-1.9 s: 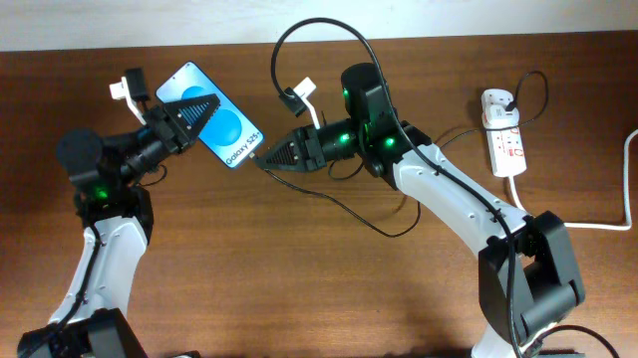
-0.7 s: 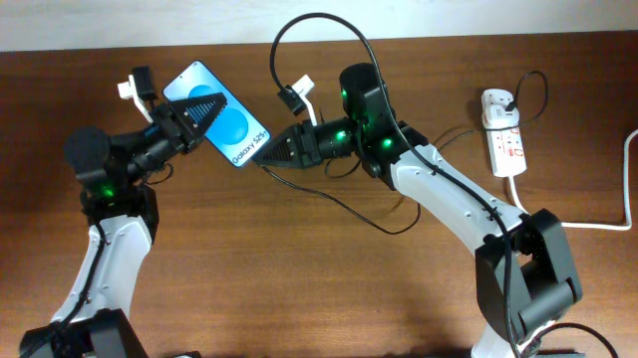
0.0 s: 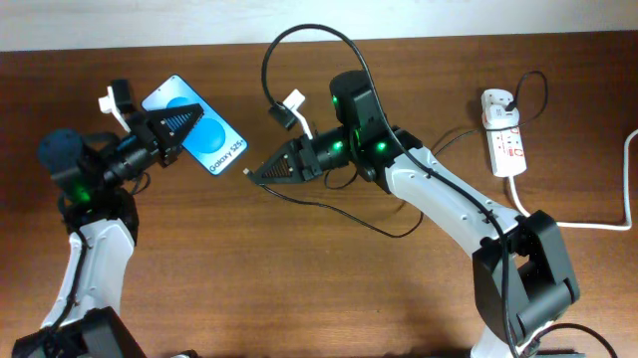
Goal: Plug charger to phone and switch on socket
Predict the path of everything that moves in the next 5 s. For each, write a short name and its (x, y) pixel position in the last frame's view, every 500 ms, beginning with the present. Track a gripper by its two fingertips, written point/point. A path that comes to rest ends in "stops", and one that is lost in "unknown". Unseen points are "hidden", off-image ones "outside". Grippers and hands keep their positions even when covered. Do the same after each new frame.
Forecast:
blue Galaxy smartphone: (194, 125) (197, 125) (197, 125) (197, 125) (196, 125) (195, 122) (191, 112) (199, 116) stops
robot's right gripper: (253, 179)/(253, 179) (244, 177)/(244, 177) (242, 173)/(242, 173) (242, 173)/(242, 173) (242, 172)/(242, 173) (257, 180)/(257, 180) (260, 179)/(261, 179) (250, 164)/(251, 164) (252, 167)/(252, 167) (250, 164)/(250, 164) (249, 162)/(249, 162)

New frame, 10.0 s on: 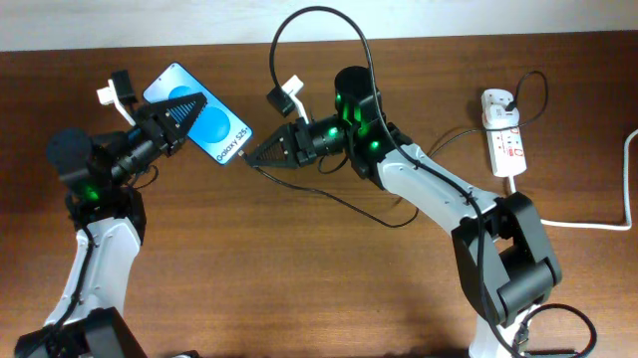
blue Galaxy smartphone: (197, 113) (197, 113) (198, 113) (199, 114) (200, 114) (201, 112) (201, 111) (202, 112) (203, 114) (202, 119) (201, 127)
black charger cable: (417, 206) (417, 206) (417, 206) (417, 206) (417, 206) (417, 206) (417, 206) (417, 206) (417, 206) (422, 207) (431, 209)
robot's left gripper: (204, 98)/(204, 98) (204, 98)/(204, 98) (205, 98)/(205, 98) (207, 99)/(207, 99) (207, 99)/(207, 99) (208, 98)/(208, 97) (209, 97)/(209, 97) (210, 97)/(210, 97) (211, 99)/(211, 99) (213, 98)/(213, 98) (217, 107)/(217, 107)
robot's right gripper: (249, 160)/(249, 160) (250, 157)/(250, 157) (250, 157)/(250, 157) (250, 158)/(250, 158) (250, 158)/(250, 158) (250, 158)/(250, 158) (250, 158)/(250, 158) (251, 156)/(251, 156) (253, 158)/(253, 158) (251, 160)/(251, 160) (264, 164)/(264, 164)

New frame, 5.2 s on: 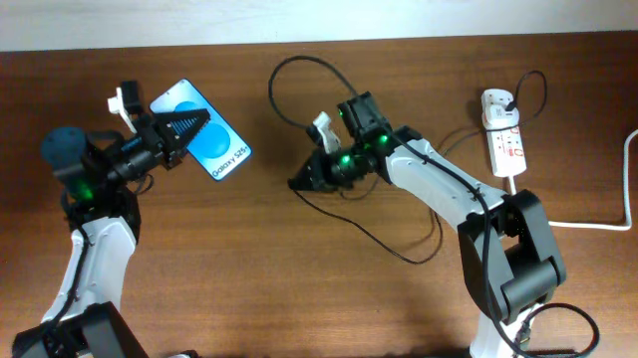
blue Galaxy smartphone: (200, 130) (243, 156) (273, 172) (270, 170) (252, 167) stops
black charger cable: (435, 210) (437, 199) (433, 195) (423, 195) (420, 190) stops
robot's left gripper: (208, 115)/(208, 114) (259, 151)/(259, 150) (286, 157)/(286, 157) (287, 161)/(287, 160) (264, 155)/(264, 155) stops
robot's right gripper: (292, 187)/(292, 187) (374, 244)/(375, 244) (293, 262)/(294, 262) (278, 255)/(279, 255) (274, 238)/(274, 238) (273, 235)/(274, 235) (260, 239)/(260, 239) (271, 231)/(271, 231) (271, 226)/(272, 226) stops

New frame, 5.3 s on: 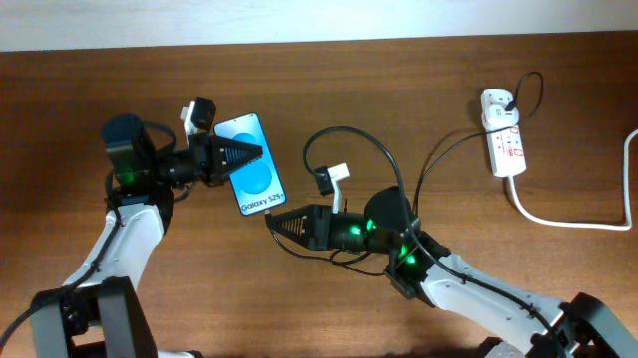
robot's left gripper: (262, 152)/(262, 151) (261, 149)/(260, 149) (260, 148)/(260, 148) (264, 147)/(264, 147) (264, 147)/(264, 147) (264, 147)/(264, 147) (264, 147)/(264, 147) (264, 147)/(264, 147) (278, 147)/(278, 147) (271, 148)/(271, 148) (271, 149)/(271, 149)
robot's right gripper: (270, 222)/(270, 222) (269, 219)/(269, 219) (267, 219)/(268, 219) (273, 217)/(273, 217) (273, 216)/(273, 216) (271, 217)/(271, 217) (270, 217)/(270, 217) (271, 217)/(271, 217) (290, 214)/(290, 214) (287, 217)/(287, 217) (278, 219)/(279, 219)

